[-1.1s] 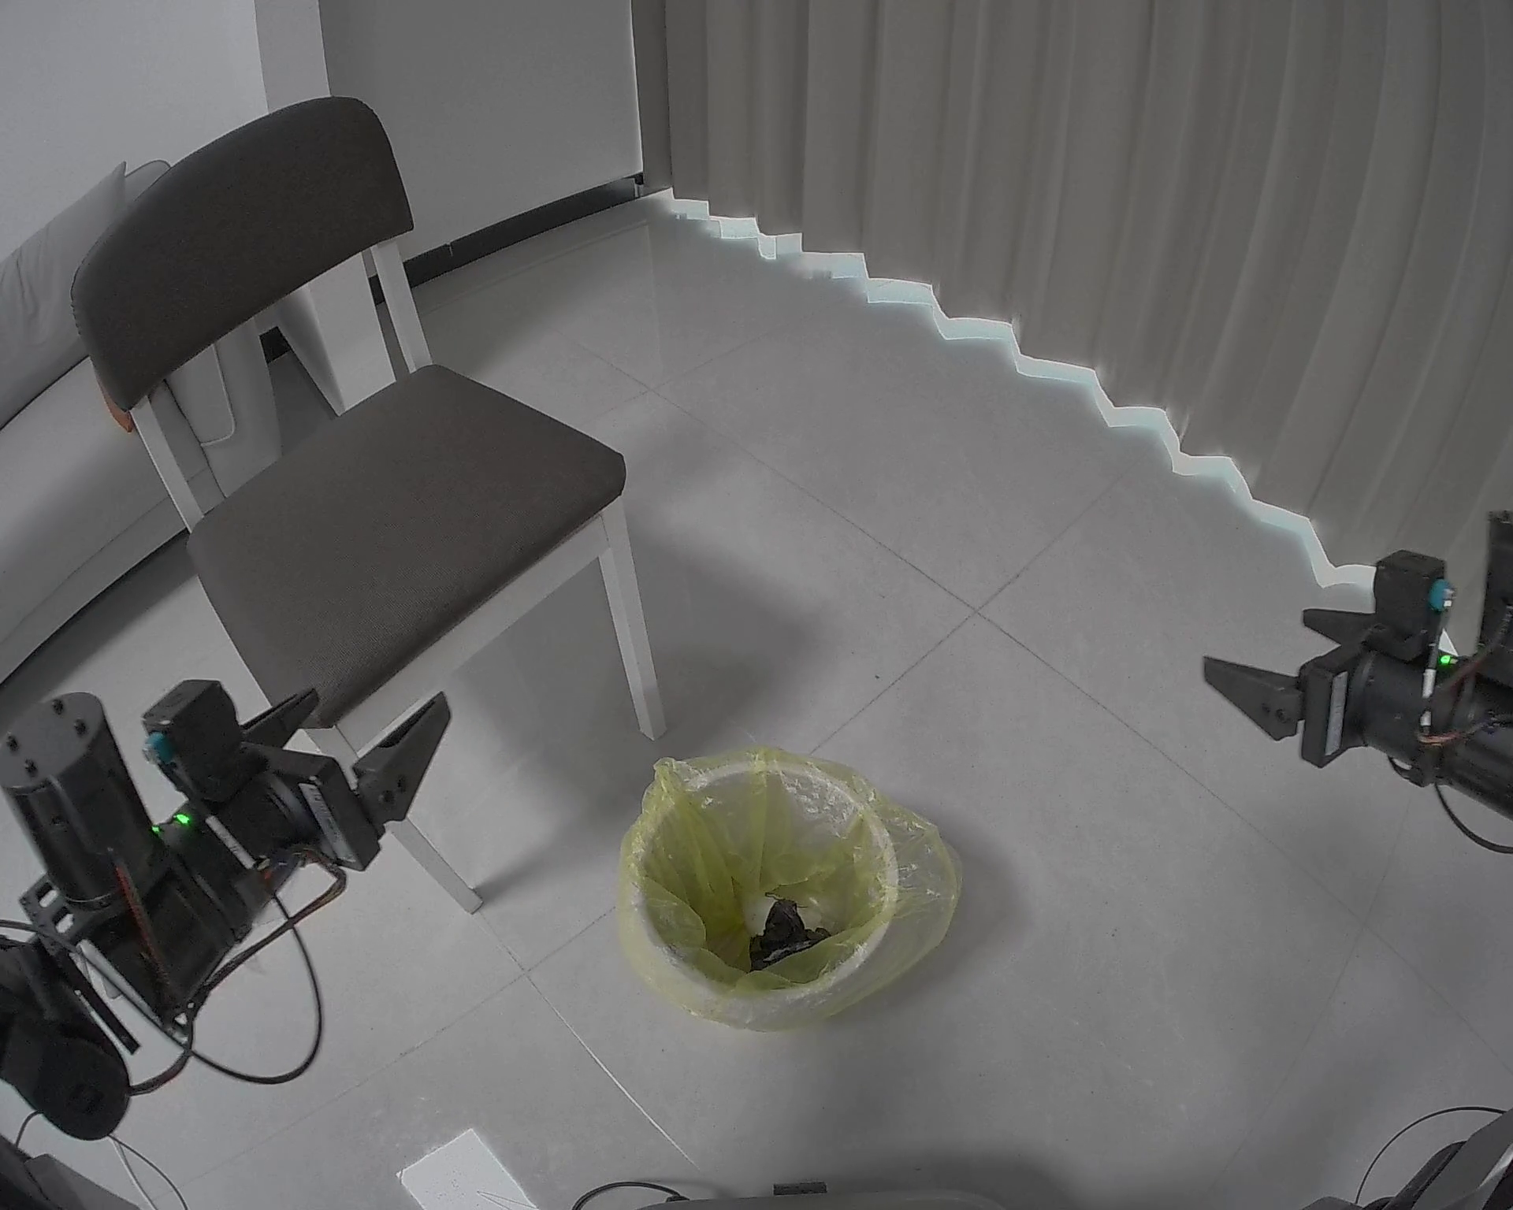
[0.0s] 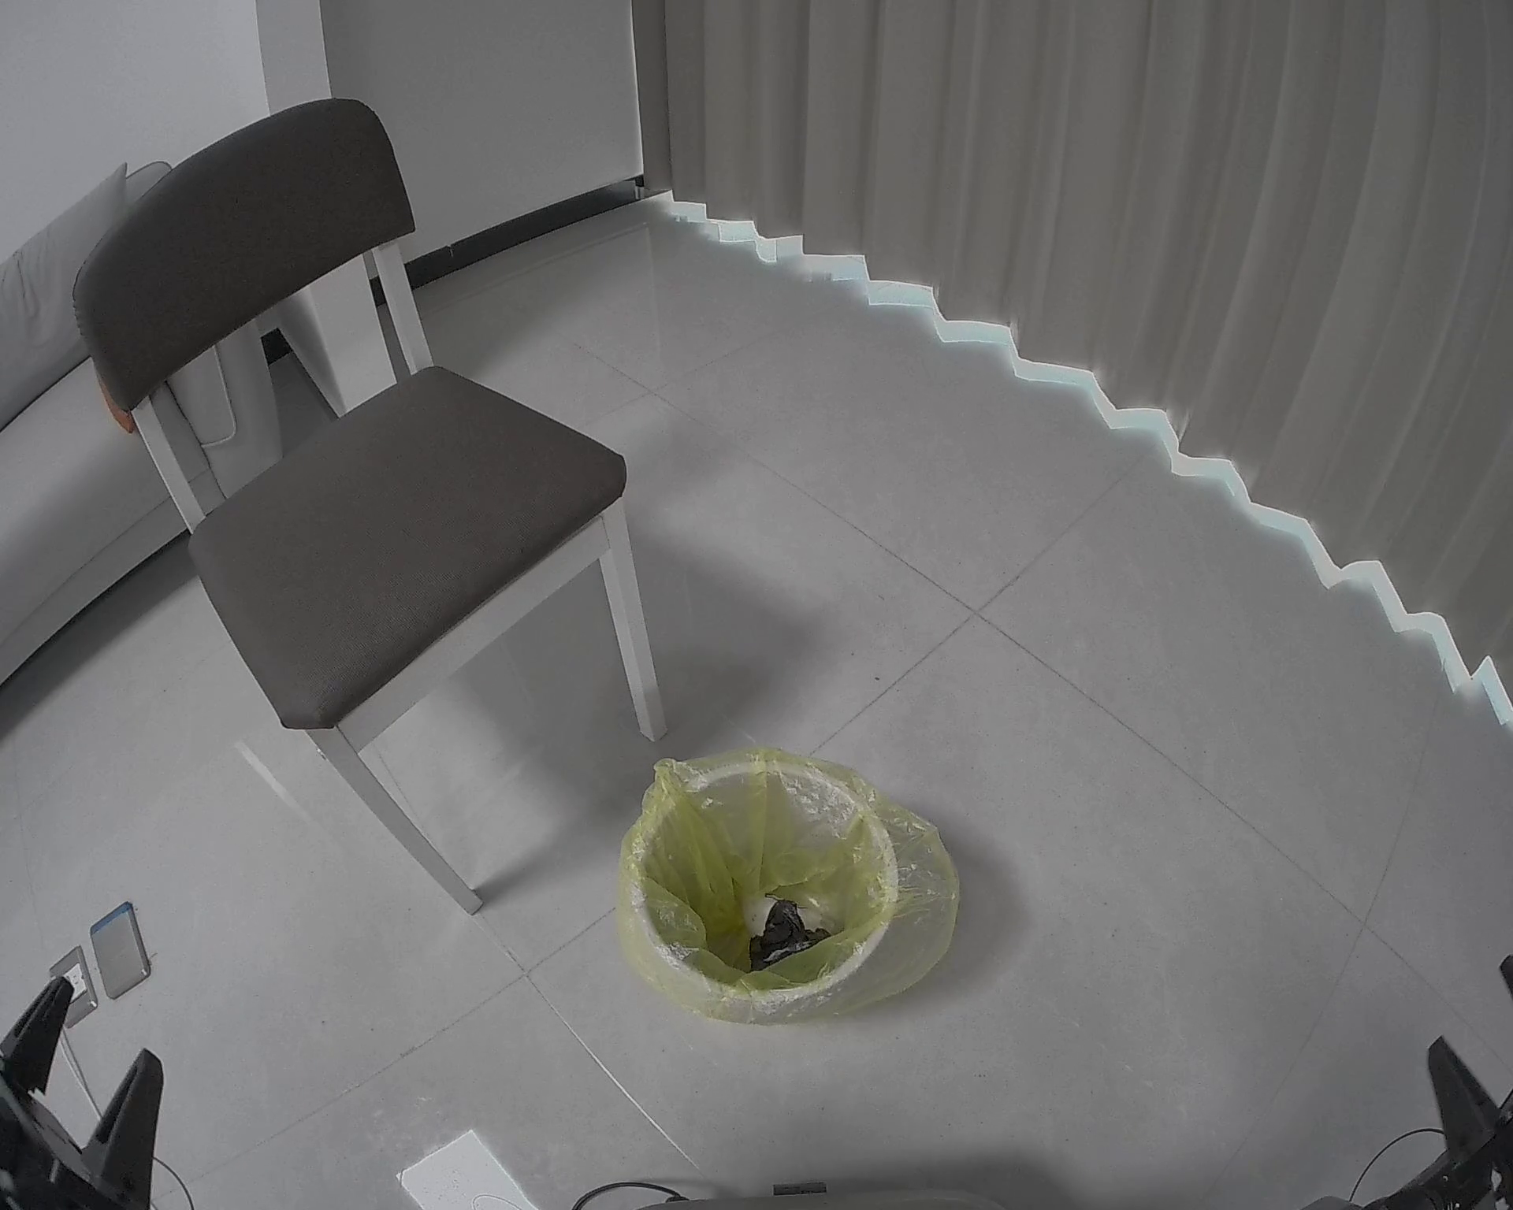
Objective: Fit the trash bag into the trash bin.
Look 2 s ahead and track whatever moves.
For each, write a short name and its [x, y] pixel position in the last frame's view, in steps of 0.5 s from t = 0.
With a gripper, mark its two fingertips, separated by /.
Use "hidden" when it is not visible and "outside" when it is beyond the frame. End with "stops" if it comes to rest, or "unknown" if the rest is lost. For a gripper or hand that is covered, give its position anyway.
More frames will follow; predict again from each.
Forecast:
robot's right gripper: [1447, 1031]/[1510, 960] [1443, 1001]/outside stops

